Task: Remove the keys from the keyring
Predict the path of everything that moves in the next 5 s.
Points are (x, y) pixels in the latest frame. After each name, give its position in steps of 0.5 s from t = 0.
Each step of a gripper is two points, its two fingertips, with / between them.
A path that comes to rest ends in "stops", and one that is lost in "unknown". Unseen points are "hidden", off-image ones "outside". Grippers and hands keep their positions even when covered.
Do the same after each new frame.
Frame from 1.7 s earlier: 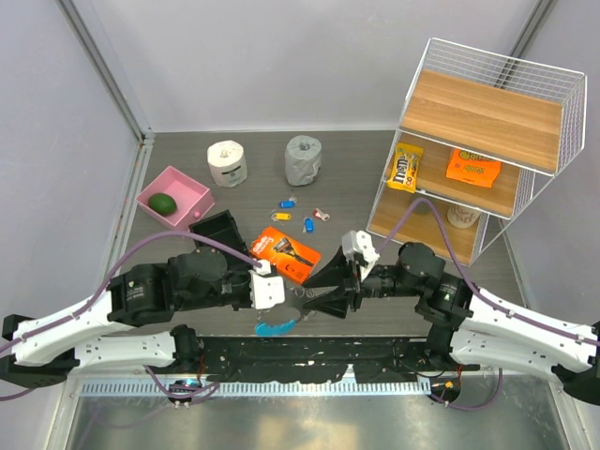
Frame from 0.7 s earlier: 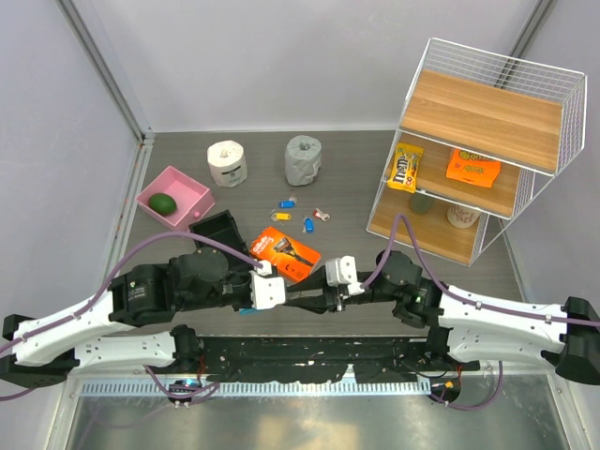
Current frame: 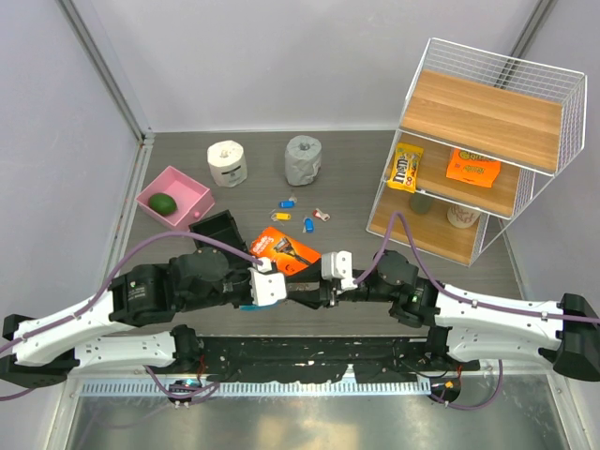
large metal keyring with blue handle: (265, 297) (269, 297) (269, 298) (271, 296) (274, 298) (280, 303) (287, 307) (294, 310) (292, 304) (286, 287) (281, 266)
robot's left gripper: (277, 277)/(277, 278) (276, 275)/(277, 276) (278, 274)/(278, 275) (281, 274)/(281, 274) (279, 271)/(279, 272) (285, 277)/(285, 278) (280, 280)/(280, 281) (282, 287)/(282, 288) (278, 265)/(278, 266) (269, 252)/(269, 252) (266, 252)/(266, 253)
robot's right gripper: (278, 293)/(278, 281) (278, 293)/(278, 282) (280, 294)/(281, 280) (278, 283)/(278, 281) (284, 281)/(284, 280) (285, 282)/(287, 278) (307, 283)/(309, 271) (287, 293)/(288, 281) (287, 289)/(287, 276) (292, 288)/(293, 270) (290, 291)/(289, 274)

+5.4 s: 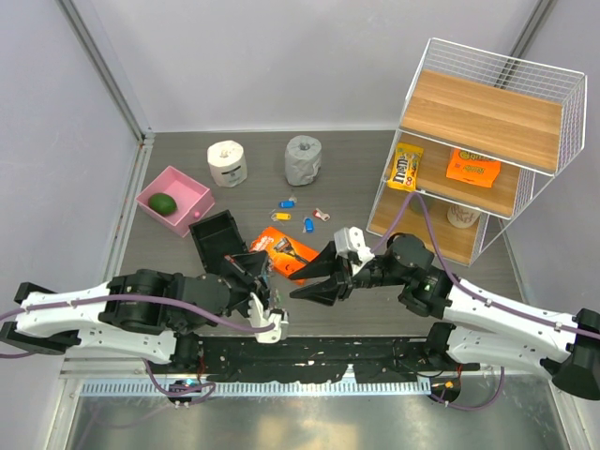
large metal keyring with blue handle: (269, 274) (276, 275) (277, 284) (286, 284) (300, 274) (334, 263) (362, 267) (359, 269) (354, 270) (343, 262) (326, 246)
key with green tag: (277, 297) (277, 302) (284, 300) (291, 301) (304, 288) (337, 275) (363, 278) (359, 281) (354, 281) (343, 273) (326, 260)
robot's left gripper: (267, 257)/(267, 258) (269, 259)/(269, 259) (270, 259)/(270, 260) (271, 260)/(271, 261) (270, 267)/(270, 268) (270, 252)/(270, 252) (287, 231)/(287, 232) (263, 216)/(264, 216) (210, 218)/(241, 212) (225, 214)/(257, 216) (280, 235)/(299, 260)
robot's right gripper: (291, 292)/(289, 276) (280, 281)/(279, 266) (272, 280)/(272, 270) (278, 273)/(278, 272) (289, 265)/(289, 264) (336, 244)/(336, 244) (368, 252)/(368, 252) (365, 254)/(366, 254) (359, 255)/(359, 254) (350, 254)/(350, 253) (326, 238)/(327, 237)

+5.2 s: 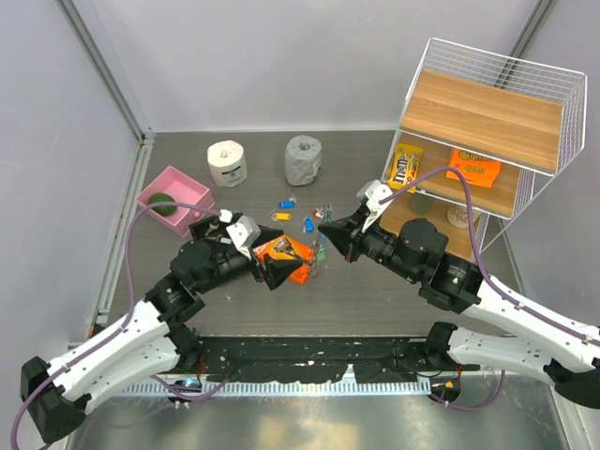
large metal keyring with blue handle: (320, 240) (310, 234) (308, 231) (312, 228) (309, 230) (316, 238) (317, 249) (316, 249) (319, 225) (310, 197) (295, 195)
key with green tag: (320, 255) (315, 250) (310, 244) (308, 240) (307, 238) (310, 257) (308, 266) (313, 268) (315, 243) (306, 226) (297, 228)
robot's left gripper: (283, 232)/(301, 260) (295, 238)/(312, 270) (301, 233)/(320, 258) (294, 233)/(300, 240) (296, 234)/(296, 235) (289, 238)/(289, 239) (292, 245)/(292, 246) (293, 249)/(293, 250) (262, 225)/(282, 255) (293, 237)/(310, 265) (292, 227)/(309, 258)
robot's right gripper: (321, 226)/(321, 225) (314, 220)/(314, 219) (313, 215)/(314, 214) (317, 209)/(318, 208) (321, 216)/(332, 207) (341, 262)/(355, 233) (334, 270)/(335, 240) (323, 257)/(323, 255) (331, 230)/(332, 227) (316, 206)/(317, 203) (307, 207)/(307, 204)

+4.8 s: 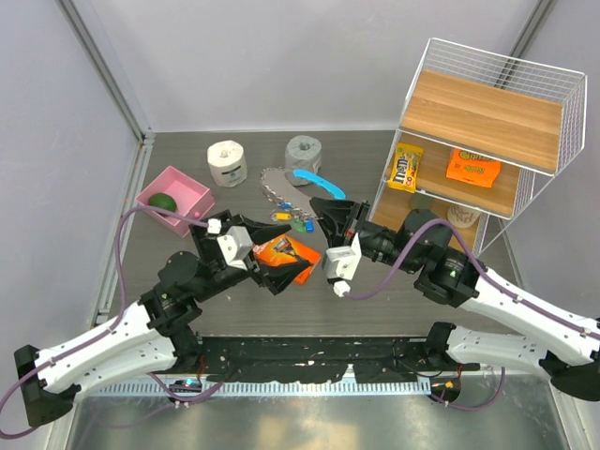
large metal keyring with blue handle: (298, 193) (291, 199) (288, 202) (294, 217) (301, 236) (299, 265) (287, 265) (293, 272) (294, 290) (293, 286) (284, 288)
key with green tag: (299, 226) (293, 232) (289, 239) (289, 244) (289, 247) hidden hidden hidden hidden hidden hidden
robot's left gripper: (291, 228)/(309, 261) (296, 226)/(312, 258) (296, 225)/(309, 251) (296, 235)/(298, 239) (291, 245)/(291, 245) (287, 256)/(287, 257) (279, 258)/(279, 259) (283, 261)/(283, 261) (284, 266)/(284, 267) (283, 269)/(283, 269) (283, 276)/(283, 276)
robot's right gripper: (310, 204)/(311, 201) (304, 210)/(305, 207) (302, 215)/(302, 211) (301, 217)/(302, 214) (312, 241)/(313, 238) (320, 283)/(324, 263) (320, 285)/(324, 268) (301, 270)/(304, 260) (293, 262)/(295, 252) (290, 273)/(291, 263) (290, 276)/(290, 269)

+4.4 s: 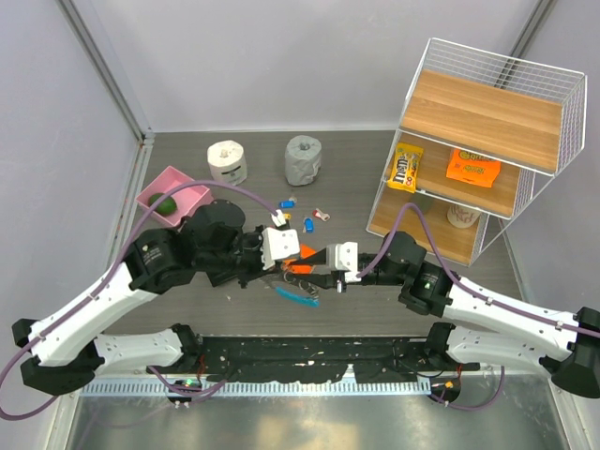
large metal keyring with blue handle: (294, 286) (285, 288) (279, 286) (280, 281) (287, 282) (293, 283) (296, 285) (293, 292) stops
robot's left gripper: (282, 268)/(282, 269) (283, 275)/(283, 276) (283, 278)/(283, 279) (284, 279)/(284, 280) (285, 281)/(285, 282) (286, 280)/(286, 280) (289, 277)/(289, 278) (281, 277)/(281, 278) stops
robot's right gripper: (290, 273)/(291, 263) (290, 276)/(290, 267) (289, 283)/(288, 273) (289, 279)/(289, 277) (297, 276)/(297, 275) (298, 275)/(298, 274) (301, 271)/(301, 270) (291, 271)/(292, 270) (292, 272)/(292, 271) (292, 278)/(292, 277) (295, 278)/(295, 277)

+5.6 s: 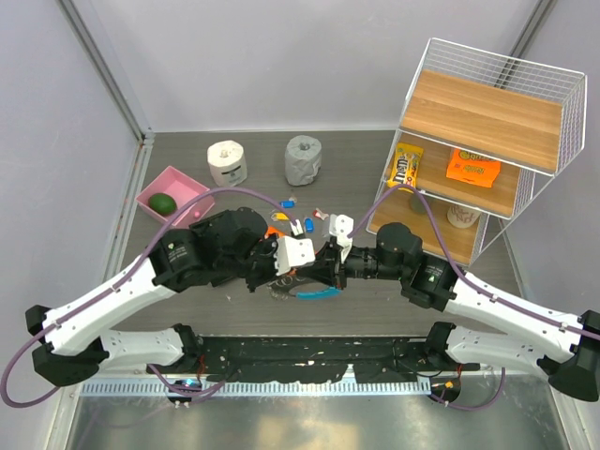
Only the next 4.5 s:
large metal keyring with blue handle: (303, 286) (302, 285) (300, 287) (298, 290) (295, 294) (285, 292) (275, 286) (286, 288) (296, 288) (283, 286)
robot's left gripper: (283, 272)/(283, 273) (281, 269)/(281, 270) (281, 272)/(281, 273) (281, 274)/(281, 275) (279, 270)/(280, 271) (275, 264)/(275, 264) (269, 261)/(270, 262) (268, 266)/(268, 267) (273, 271)/(273, 271) (272, 262)/(272, 263)
robot's right gripper: (297, 272)/(297, 271) (297, 268)/(297, 267) (295, 271)/(296, 270) (295, 274)/(295, 273) (289, 280)/(289, 279) (289, 298)/(288, 281) (295, 297)/(295, 277) (292, 281)/(293, 269) (284, 273)/(286, 263) (292, 274)/(294, 262)

